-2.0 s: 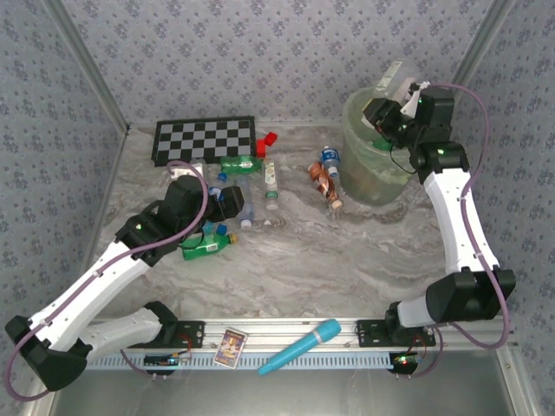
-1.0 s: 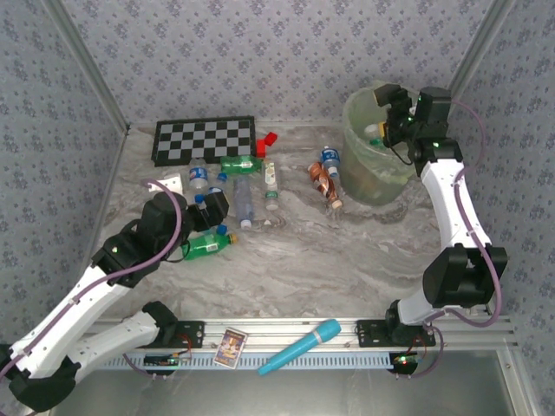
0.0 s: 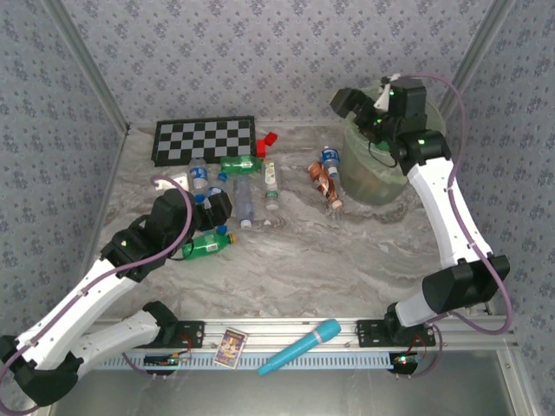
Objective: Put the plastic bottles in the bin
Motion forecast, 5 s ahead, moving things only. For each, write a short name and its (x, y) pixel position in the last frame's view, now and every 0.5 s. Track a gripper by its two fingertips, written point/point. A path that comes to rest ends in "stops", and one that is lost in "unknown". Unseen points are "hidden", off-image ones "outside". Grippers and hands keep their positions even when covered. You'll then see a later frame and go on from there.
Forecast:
brown coffee bottle: (323, 184) (323, 184) (323, 184) (323, 184) (323, 185) (320, 179) (314, 169) (308, 159) (331, 144) (372, 125) (414, 107)
robot's left gripper: (189, 207)/(222, 198) (193, 214)/(225, 206) (211, 216)/(241, 210) (212, 214)/(243, 210) (212, 212)/(243, 208) (213, 211)/(244, 207) (213, 211)/(244, 207) (211, 208)/(242, 204) (214, 201)/(245, 197) (214, 203)/(246, 199) (215, 205)/(246, 201)
robot's right gripper: (336, 101)/(359, 119) (291, 154)/(323, 152) (303, 193)/(332, 186) (308, 205)/(334, 197) (315, 204)/(340, 198) (314, 206)/(334, 201) (316, 207)/(324, 205) (306, 193)/(315, 191) (328, 155)/(338, 154) (383, 117)/(388, 124) (389, 110)/(389, 120)

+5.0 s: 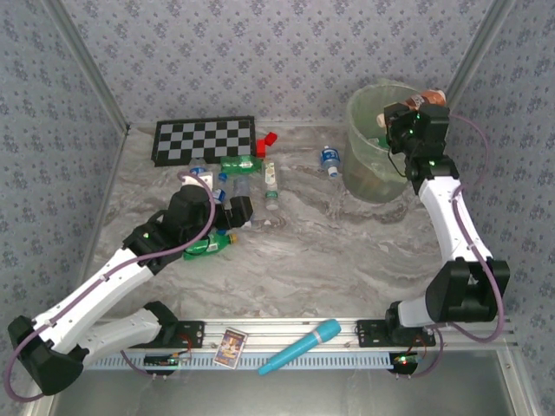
brown coffee bottle: (414, 107) (401, 123) (395, 127) (392, 126) hidden (395, 125) stops
clear unlabelled bottle: (245, 200) (245, 200) (245, 200) (245, 200) (245, 200) (245, 200) (245, 200) (245, 199) (245, 197) (249, 186) (258, 176)
robot's left gripper: (215, 205)/(246, 201) (216, 202)/(246, 198) (216, 197)/(247, 193) (203, 194)/(233, 187) (189, 219)/(218, 206) (206, 230)/(228, 219) (228, 215)/(249, 207) (232, 212)/(253, 206) (237, 211)/(252, 207) (237, 209)/(250, 206) (250, 190)/(264, 192)
robot's right gripper: (389, 110)/(389, 120) (394, 90)/(395, 121) (391, 84)/(395, 116) (370, 92)/(381, 122) (326, 108)/(348, 129) (302, 133)/(329, 144) (305, 141)/(332, 151) (313, 142)/(342, 152) (316, 145)/(345, 155) (316, 147)/(343, 159) (286, 140)/(307, 150)

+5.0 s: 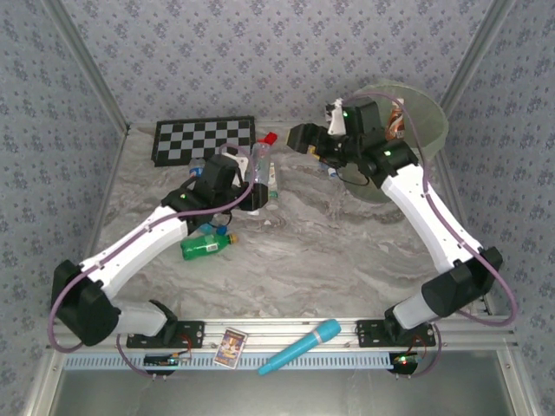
clear unlabelled bottle: (258, 176) (270, 178) (271, 179) (331, 137) (405, 131) (434, 125) (429, 120) (411, 128) (393, 136) hidden hidden
robot's left gripper: (250, 191)/(263, 192) (259, 190)/(272, 194) (254, 190)/(276, 195) (245, 183)/(274, 190) (244, 184)/(273, 190) (239, 187)/(269, 193) (237, 187)/(267, 193) (234, 189)/(264, 195) (233, 189)/(263, 194) (207, 203)/(238, 199) (182, 228)/(212, 216)
robot's right gripper: (289, 140)/(311, 151) (264, 143)/(281, 151) (265, 148)/(278, 154) (337, 103)/(349, 112) (438, 88)/(452, 100) (450, 89)/(466, 100) (448, 79)/(464, 89) (423, 99)/(447, 112) (416, 98)/(450, 114) (381, 105)/(418, 115) (346, 128)/(383, 131)

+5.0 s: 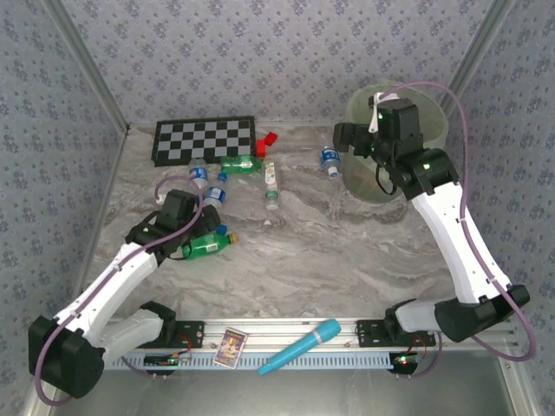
blue-label bottle with white cap: hidden hidden (154, 237) (150, 238) (146, 239) (145, 238) (144, 237) (148, 228) (165, 207) (195, 177) (211, 171)
robot's left gripper: (181, 230)/(210, 216) (157, 243)/(181, 219) (141, 261)/(155, 231) (148, 257)/(154, 228) (145, 253)/(149, 225) (138, 250)/(143, 223) (132, 249)/(135, 226) (133, 238)/(134, 222) (151, 208)/(155, 192) (187, 171)/(193, 156) (201, 166)/(207, 151)
robot's right gripper: (343, 130)/(380, 132) (324, 150)/(360, 148) (316, 156)/(351, 153) (315, 158)/(349, 153) (315, 158)/(349, 153) (314, 155)/(346, 150) (310, 151)/(342, 146) (307, 152)/(339, 146) (287, 145)/(313, 140) (237, 168)/(249, 162) (223, 194)/(235, 188)

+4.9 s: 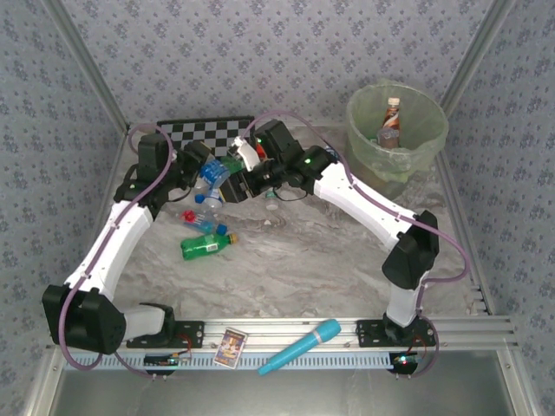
blue-label bottle with white cap: (211, 171) (213, 172) (217, 174) (220, 173) (259, 145) (318, 111) (346, 110) (374, 109) hidden hidden hidden
robot's left gripper: (199, 166)/(206, 152) (200, 168)/(207, 154) (207, 169)/(214, 155) (207, 170)/(214, 154) (201, 162)/(216, 138) (196, 164)/(214, 141) (197, 166)/(214, 144) (194, 168)/(211, 145) (191, 170)/(209, 148) (192, 175)/(210, 153) (191, 206)/(212, 184)
robot's right gripper: (222, 194)/(234, 188) (228, 193)/(242, 186) (232, 193)/(244, 188) (233, 194)/(239, 192) (254, 175)/(260, 173) (349, 130)/(356, 131) (393, 132)/(401, 135) (388, 132)/(395, 134) (376, 124)/(407, 134) (374, 121)/(407, 128) (332, 140)/(365, 138)

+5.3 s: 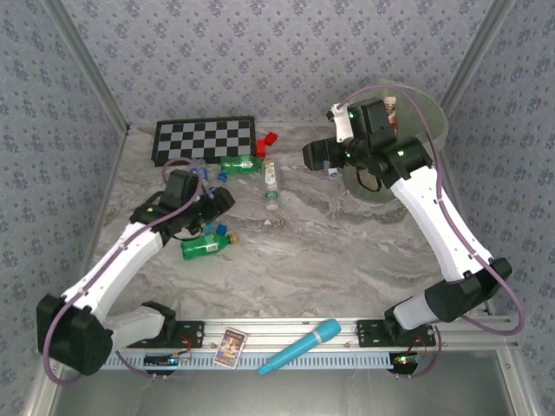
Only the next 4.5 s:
clear bottle with green neck band: (271, 183) hidden hidden hidden (276, 173) (289, 164) (306, 175) (325, 175) (344, 167) (363, 159)
robot's left gripper: (206, 219)/(228, 202) (247, 210)/(265, 204) (261, 203)/(279, 199) (265, 203)/(275, 201) (268, 191)/(279, 190) (280, 185)/(290, 187) (293, 207)/(303, 213) (296, 207)/(305, 214) (292, 192)/(318, 210) (279, 177)/(311, 187)
robot's right gripper: (310, 153)/(342, 145) (329, 154)/(364, 146) (366, 168)/(406, 162) (370, 174)/(410, 168) (357, 168)/(394, 169) (342, 151)/(365, 162) (316, 154)/(337, 164) (317, 162)/(332, 168) (340, 165)/(354, 170) (377, 133)/(391, 140)

